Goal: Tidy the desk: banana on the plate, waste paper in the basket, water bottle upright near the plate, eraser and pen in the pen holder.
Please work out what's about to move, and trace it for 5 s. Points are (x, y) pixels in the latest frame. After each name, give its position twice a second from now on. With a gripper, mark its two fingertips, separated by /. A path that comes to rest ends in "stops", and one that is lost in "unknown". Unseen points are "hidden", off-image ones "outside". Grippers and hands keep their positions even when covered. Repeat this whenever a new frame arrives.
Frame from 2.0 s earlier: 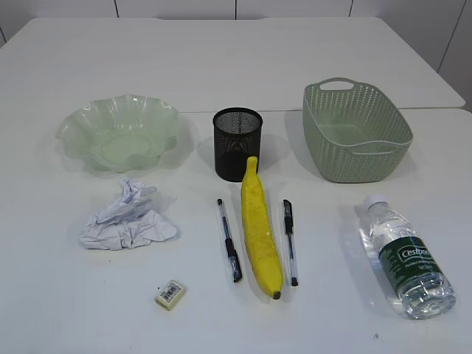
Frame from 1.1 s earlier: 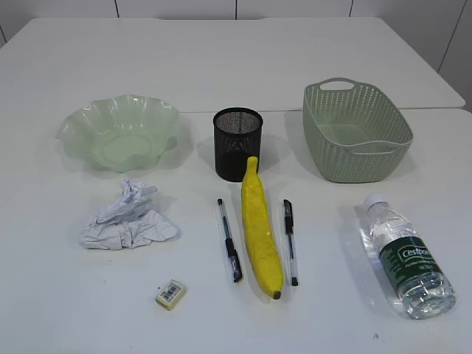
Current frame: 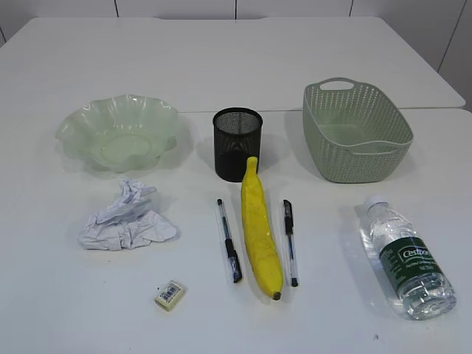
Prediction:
robot's left gripper: outside outside outside outside (12, 61)/(59, 63) (146, 118)/(188, 120) (210, 159)/(250, 159) (237, 169)/(274, 165) (240, 194)/(276, 189) (242, 204)/(277, 197) (244, 212)/(278, 204)

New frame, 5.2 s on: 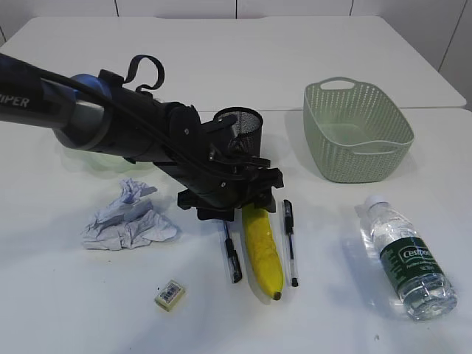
yellow banana: (258, 229) (259, 229) (264, 229) (269, 229) (269, 229) (269, 229) (269, 229) (269, 229) (271, 226) (279, 211) (275, 189)
robot's left gripper: (244, 213)/(278, 205) (251, 217)/(285, 208) (258, 217)/(284, 211) (264, 216)/(277, 213) (252, 232)/(280, 234) (254, 212)/(280, 221) (260, 223)/(285, 238) (257, 232)/(280, 248) (258, 235)/(278, 249) (261, 231)/(279, 243) (273, 207)/(292, 218)

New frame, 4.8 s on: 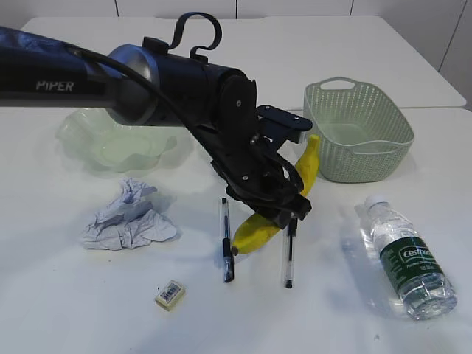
yellow banana: (283, 202) (264, 168) (224, 138) (168, 110) (112, 83) (113, 94) (114, 106) (122, 119) (128, 126) stops
robot's left gripper: (271, 211)/(290, 222) (263, 192)/(283, 202) (211, 136)/(231, 141) (142, 85)/(162, 81) (124, 95)/(140, 84) (137, 116)/(149, 101) (130, 119)/(142, 105) (126, 123)/(142, 104) (117, 99)/(136, 81) (68, 84)/(96, 79) (58, 111)/(84, 112)

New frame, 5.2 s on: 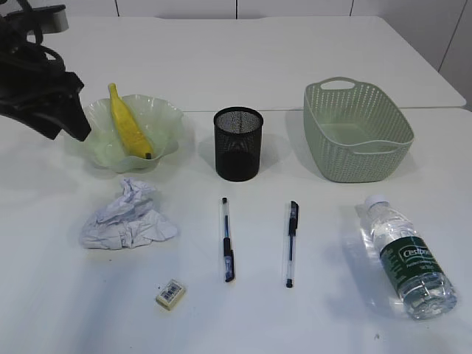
crumpled white paper: (128, 220) (128, 220) (128, 220) (129, 223) (129, 226) (128, 228) (133, 203) (144, 157) (183, 141) (230, 133) (242, 129)
robot's left gripper: (65, 128)/(90, 129) (99, 187)/(122, 200) (106, 192)/(131, 208) (119, 199)/(144, 216) (127, 214)/(146, 229) (133, 225)/(134, 226) (128, 184)/(128, 184) (125, 135)/(125, 135) (196, 105)/(196, 105) (228, 109)/(228, 109) (230, 106)/(230, 106)
robot's right gripper: outside outside outside outside outside outside outside outside (441, 176)/outside (367, 123)/(391, 148) (315, 120)/(330, 152)

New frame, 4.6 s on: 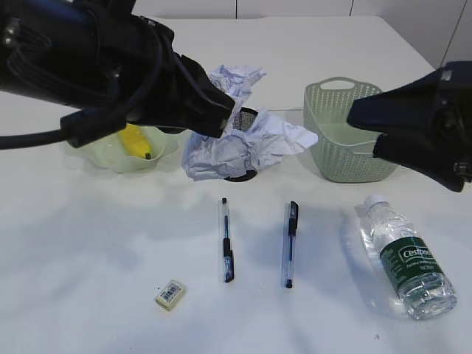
crumpled white paper: (240, 131) (243, 128) (246, 125) (244, 123) (239, 122) (238, 131) (239, 125) (298, 103) (375, 77) (364, 96) (353, 115)
robot's left gripper: (229, 109)/(229, 109) (231, 103)/(231, 103) (233, 100)/(233, 100) (234, 96)/(234, 96) (234, 96)/(234, 96) (229, 94)/(240, 99) (210, 85)/(261, 106) (110, 73)/(151, 81) (43, 116)/(79, 117) (26, 159)/(61, 161) (24, 164)/(58, 167)
robot's right gripper: (355, 120)/(378, 146) (311, 123)/(326, 156) (294, 96)/(308, 128) (271, 114)/(285, 145) (247, 119)/(262, 145) (255, 132)/(255, 133) (256, 132)/(256, 132) (292, 105)/(292, 105) (389, 85)/(389, 85) (395, 66)/(395, 66) (386, 92)/(393, 96)

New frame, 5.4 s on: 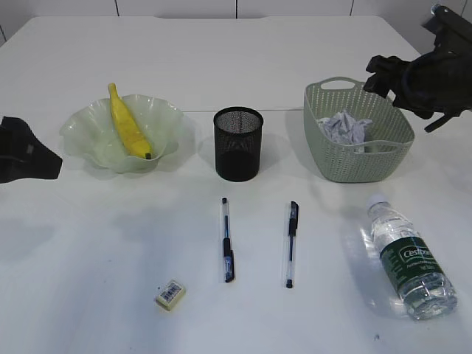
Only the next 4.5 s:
robot's left gripper: (23, 162)/(58, 165) (20, 162)/(55, 166) (18, 163)/(53, 168) outside/(11, 171) outside outside stops
robot's right gripper: (372, 88)/(397, 100) (374, 46)/(401, 59) (351, 82)/(377, 92) (383, 158)/(415, 162) (411, 184)/(446, 179) (382, 217)/(421, 208) (368, 221)/(410, 213) (364, 227)/(405, 220) (370, 234)/(408, 227) (376, 236)/(403, 231)

